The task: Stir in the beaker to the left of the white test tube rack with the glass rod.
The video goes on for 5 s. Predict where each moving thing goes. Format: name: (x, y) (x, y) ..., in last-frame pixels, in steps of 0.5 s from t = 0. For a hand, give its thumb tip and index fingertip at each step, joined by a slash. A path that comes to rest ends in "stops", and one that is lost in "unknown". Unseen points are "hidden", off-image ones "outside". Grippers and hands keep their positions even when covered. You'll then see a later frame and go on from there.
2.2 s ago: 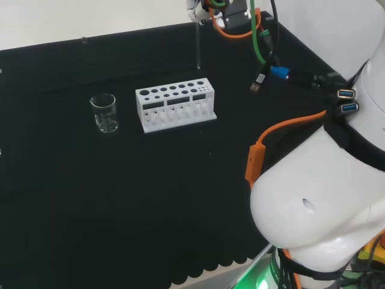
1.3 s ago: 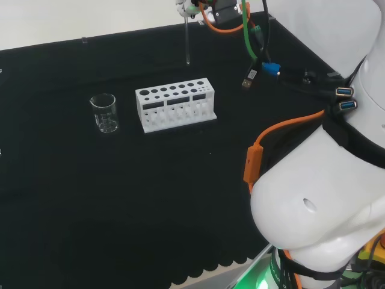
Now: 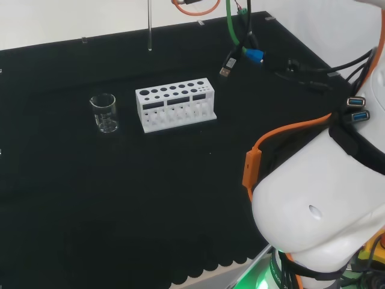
glass rod: (149, 11) (131, 10) (114, 10) (101, 17) (94, 27) (92, 33) (90, 42) (90, 50) (94, 58) (101, 68) (100, 75)
robot hand: outside outside outside outside (93, 8)/(88, 5) (91, 15)/(86, 12) (89, 26)/(84, 23) (89, 36)/(84, 32) (93, 44)/(88, 41) (100, 56)/(95, 52) (100, 65)/(94, 61)

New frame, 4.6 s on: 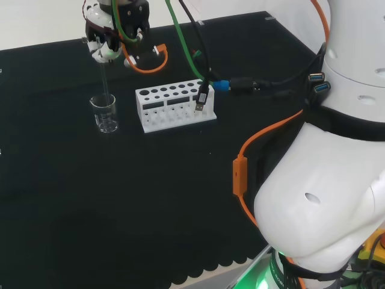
glass rod: (103, 70) (100, 76) (96, 81) (92, 79) (103, 79) (106, 79) (96, 80) (91, 77) (98, 73) (105, 74) (102, 81)
robot hand: (102, 58)/(96, 55) (99, 66)/(94, 63) (95, 73)/(90, 70) (91, 70)/(86, 67) (103, 70)/(97, 67) (106, 70)/(100, 67) (96, 72)/(90, 69) (90, 69)/(85, 66) (98, 65)/(93, 62) (106, 66)/(100, 63) (102, 73)/(97, 70)

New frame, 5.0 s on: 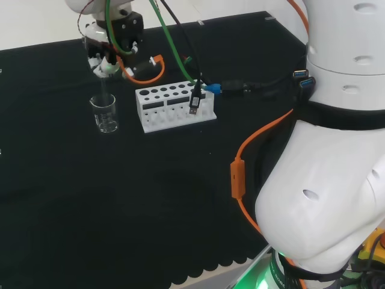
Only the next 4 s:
glass rod: (102, 81) (94, 88) (95, 88) (106, 79) (113, 70) (111, 71) (99, 75) (94, 78) (93, 79)
robot hand: (102, 73)/(97, 70) (94, 80)/(88, 77) (94, 81)/(89, 78) (107, 73)/(103, 70) (116, 64)/(111, 61) (113, 62)/(108, 59) (99, 67)/(94, 64) (94, 70)/(88, 67) (91, 71)/(86, 68)

